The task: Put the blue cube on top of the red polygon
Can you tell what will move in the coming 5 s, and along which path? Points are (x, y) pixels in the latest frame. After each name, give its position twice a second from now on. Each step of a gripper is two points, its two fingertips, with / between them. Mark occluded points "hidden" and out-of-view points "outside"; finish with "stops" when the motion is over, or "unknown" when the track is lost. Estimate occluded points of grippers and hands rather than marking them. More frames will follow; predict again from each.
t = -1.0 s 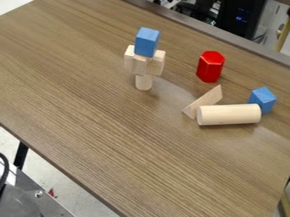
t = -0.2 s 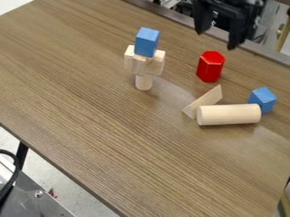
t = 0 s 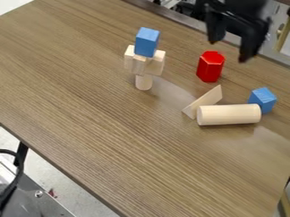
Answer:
blue cube: (262, 101) (262, 101) (262, 101) (262, 101) (260, 101) (251, 92) (244, 64) (236, 41) (227, 33) (223, 38) (218, 44)
black robot gripper: (212, 43)/(242, 62) (237, 58)/(264, 82) (253, 70)/(278, 93) (257, 79)/(281, 101) (251, 87)/(271, 105) (245, 83)/(261, 98) (237, 55)/(254, 68) (228, 31)/(247, 43) (219, 23)/(239, 35) (214, 29)/(233, 40) (210, 35)/(228, 47)

